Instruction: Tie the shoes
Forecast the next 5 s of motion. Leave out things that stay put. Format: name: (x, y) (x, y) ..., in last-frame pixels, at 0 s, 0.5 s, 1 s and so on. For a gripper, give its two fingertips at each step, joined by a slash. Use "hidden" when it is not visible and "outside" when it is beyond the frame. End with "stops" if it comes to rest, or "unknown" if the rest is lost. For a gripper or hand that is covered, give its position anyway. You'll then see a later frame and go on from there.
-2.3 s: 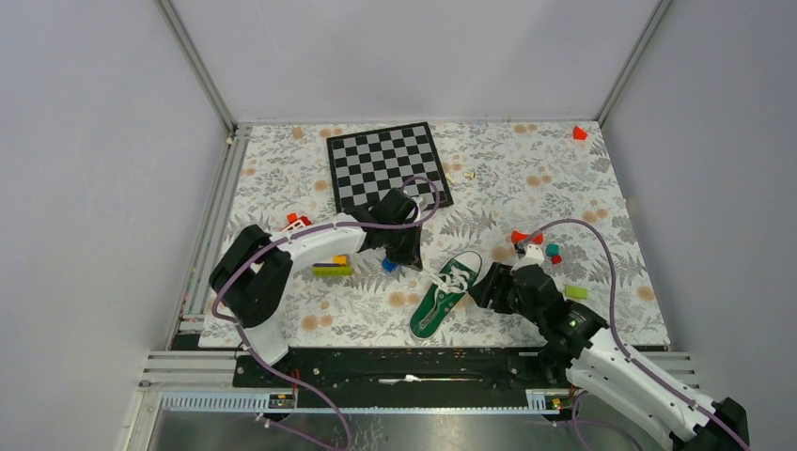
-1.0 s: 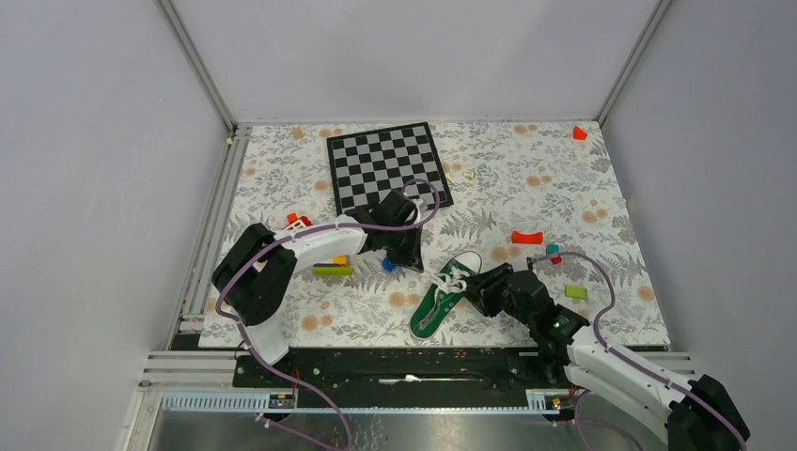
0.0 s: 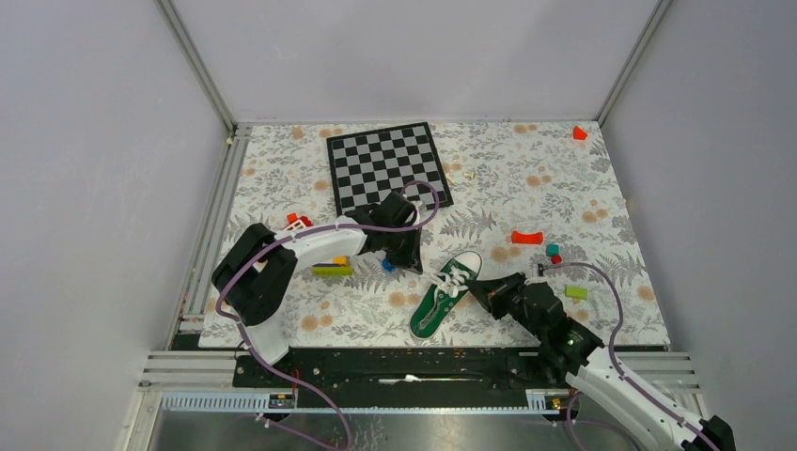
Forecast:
robot's right gripper: (467, 283)/(467, 283) (470, 280)/(470, 280) (473, 276)/(473, 276) (481, 278)/(481, 278) (488, 279)/(488, 279) (494, 292)/(504, 304) (466, 287)/(482, 296) (443, 288)/(457, 294) (437, 286)/(448, 291) stops

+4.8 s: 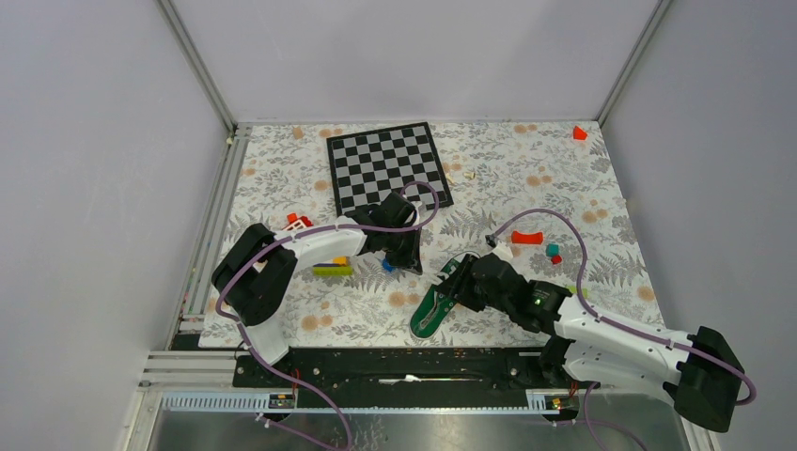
robot's left gripper: (421, 271)/(421, 271) (421, 271)/(421, 271) (420, 270)/(421, 270) (415, 274)/(415, 274) (404, 277)/(404, 277) (432, 258)/(449, 260) (442, 271)/(452, 271) (445, 270)/(446, 270) (426, 278)/(427, 278) (418, 272)/(418, 272) (408, 275)/(408, 275)
robot's right gripper: (437, 287)/(448, 293) (440, 288)/(448, 292) (452, 289)/(452, 289) (467, 293)/(467, 293) (476, 301)/(476, 301) stops

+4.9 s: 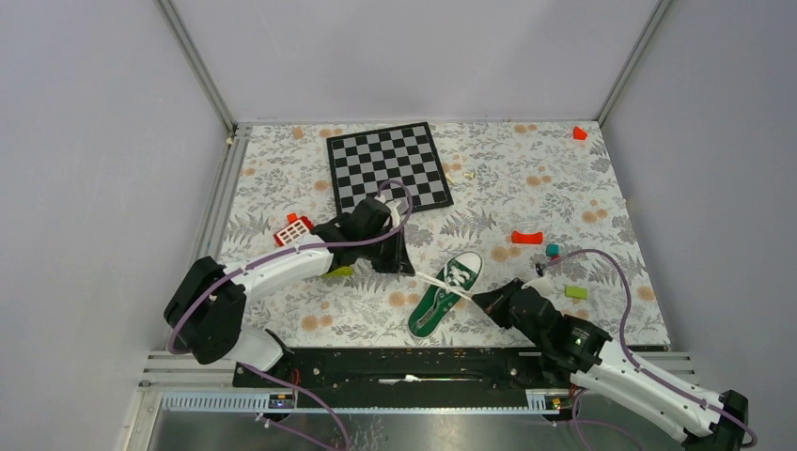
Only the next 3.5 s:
robot's left gripper: (412, 272)/(412, 272) (406, 274)/(406, 274) (404, 266)/(405, 266) (401, 272)/(401, 272) (398, 272)/(399, 272) (374, 271)/(374, 271) (377, 267)/(378, 267) (362, 220)/(380, 219)
robot's right gripper: (475, 297)/(475, 297) (473, 301)/(473, 301) (474, 293)/(474, 293) (474, 300)/(474, 300) (474, 301)/(474, 301) (481, 299)/(481, 299) (477, 292)/(492, 300) (502, 227)/(542, 232)

